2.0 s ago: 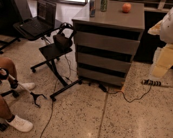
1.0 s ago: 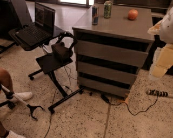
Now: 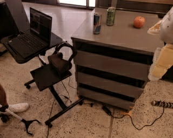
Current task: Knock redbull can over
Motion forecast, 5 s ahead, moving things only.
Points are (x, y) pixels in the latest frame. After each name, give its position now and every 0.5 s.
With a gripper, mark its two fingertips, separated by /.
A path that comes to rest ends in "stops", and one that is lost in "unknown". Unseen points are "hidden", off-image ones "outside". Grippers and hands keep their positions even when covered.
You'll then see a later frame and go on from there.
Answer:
blue and silver Red Bull can: (97, 23) (77, 27) (72, 32) (83, 37) (80, 44) (69, 53) (43, 62) (55, 60) (53, 60) (61, 59) (61, 59)
robot gripper: (152, 78)/(149, 32) (152, 78)/(149, 32) (152, 78)/(149, 32) (152, 78)/(149, 32) (152, 78)/(149, 32) (152, 78)/(149, 32) (152, 78)/(149, 32) (152, 78)/(149, 32) (152, 78)/(149, 32) (151, 77)/(148, 32) (148, 74)/(147, 33)

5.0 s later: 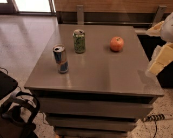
robot gripper: (148, 74)/(147, 33) (126, 69)/(130, 34) (106, 65)/(116, 32) (84, 64)/(102, 31) (65, 64)/(88, 33) (62, 64)/(85, 34) (55, 64)/(78, 36) (49, 67)/(72, 39) (49, 70)/(71, 42) (51, 72)/(71, 44) (54, 75)/(72, 47)

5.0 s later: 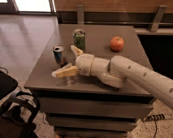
blue and silver Red Bull can: (61, 59) (61, 59) (61, 59) (62, 58) (63, 57) (65, 55) (68, 53) (68, 54) (63, 59) (58, 62) (53, 65)
robot gripper: (54, 75)/(72, 47) (54, 69)/(67, 50) (55, 63)/(62, 53) (56, 62)/(63, 52) (58, 61)/(64, 50) (60, 59)/(66, 49) (63, 58)/(68, 48) (63, 60)/(67, 50) (58, 65)/(62, 55) (53, 68)/(57, 58) (48, 71)/(52, 60)

